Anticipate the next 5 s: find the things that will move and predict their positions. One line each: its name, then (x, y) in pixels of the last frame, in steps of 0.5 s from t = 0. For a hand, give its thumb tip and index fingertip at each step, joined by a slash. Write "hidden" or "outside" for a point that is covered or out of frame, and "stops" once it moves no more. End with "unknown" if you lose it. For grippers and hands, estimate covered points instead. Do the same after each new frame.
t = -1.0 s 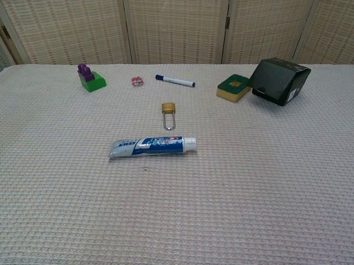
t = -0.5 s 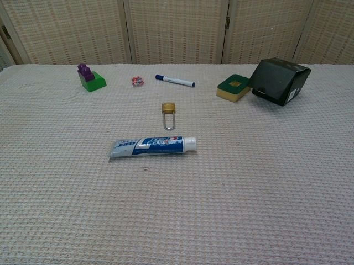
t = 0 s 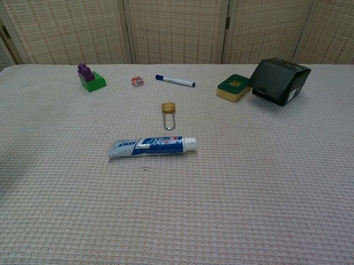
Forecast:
blue and white toothpaste tube: (153, 147) (153, 147) (153, 147) (154, 148) (154, 150) (154, 150) (154, 150) (144, 135) (157, 108) (175, 85) (180, 84)
left robot hand: outside (78, 129)/(100, 104) (112, 147)/(137, 116) (115, 151)/(138, 125) (119, 150)/(140, 128) (137, 156)/(154, 138) (147, 156)/(157, 143) (142, 140)/(148, 125) (149, 116)/(158, 93) (169, 93)/(176, 69) (174, 93)/(181, 68)
right robot hand: outside outside outside outside outside outside outside outside (352, 89)/(319, 10) (277, 74)/(242, 1) (250, 71)/(218, 0)

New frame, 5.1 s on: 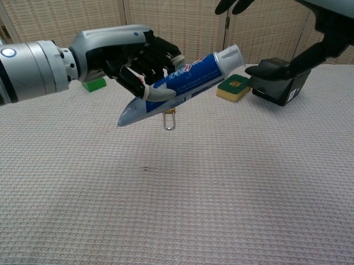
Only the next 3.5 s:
blue and white toothpaste tube: (181, 85) (182, 85) (179, 87) (178, 88) (176, 96) (166, 107) (142, 117) (129, 142)
left robot hand: (175, 94)/(181, 69) (176, 94)/(182, 69) (174, 96)/(181, 71) (172, 98)/(180, 72) (169, 106)/(179, 81) (160, 117)/(170, 94) (137, 125)/(146, 106) (125, 148)/(135, 133)
right robot hand: (246, 70)/(215, 0) (239, 69)/(208, 0) (235, 66)/(206, 0) (235, 62)/(208, 0) (235, 56)/(206, 0) (246, 51)/(219, 0) (282, 43)/(262, 0) (341, 55)/(321, 0)

